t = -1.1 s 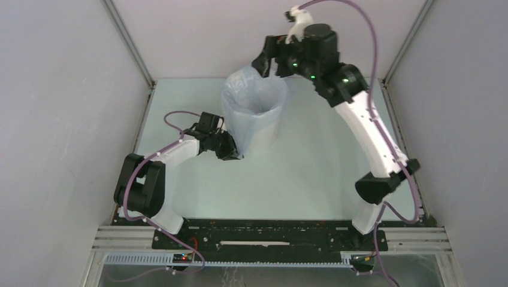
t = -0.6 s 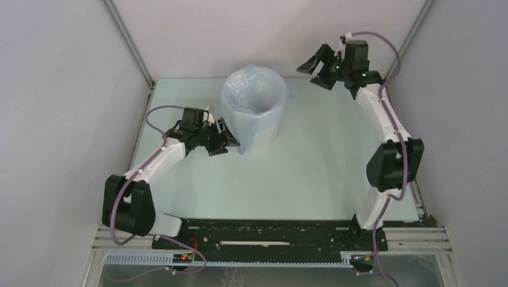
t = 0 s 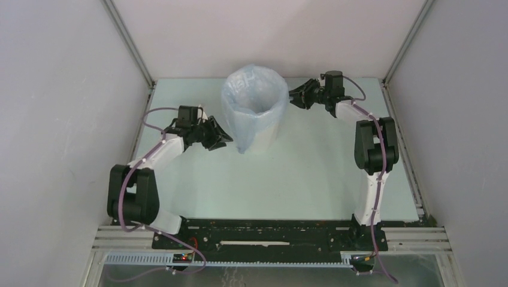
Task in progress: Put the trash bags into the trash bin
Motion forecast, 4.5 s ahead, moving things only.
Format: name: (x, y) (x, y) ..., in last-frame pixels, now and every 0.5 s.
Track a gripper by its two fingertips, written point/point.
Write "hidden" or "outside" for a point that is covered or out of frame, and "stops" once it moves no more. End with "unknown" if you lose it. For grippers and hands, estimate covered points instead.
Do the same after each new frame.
white bin lined with blue trash bag: (255, 108) (255, 108) (255, 108) (253, 107) (252, 107) (208, 99) (190, 95) stops
robot's left gripper: (226, 144)/(232, 140) (231, 135)/(234, 132) (224, 137)/(231, 132) (202, 141)/(218, 132) (195, 149)/(212, 141) (179, 146)/(199, 138) (166, 141)/(188, 133) (151, 118)/(173, 111) (139, 108)/(160, 102) (136, 114)/(156, 107)
robot's right gripper: (284, 95)/(286, 100) (279, 116)/(279, 116) (281, 118)/(284, 121) (291, 117)/(302, 125) (277, 123)/(288, 131) (237, 117)/(248, 124) (223, 133)/(236, 138) (301, 128)/(322, 127) (369, 139)/(391, 136) (369, 142)/(391, 140)

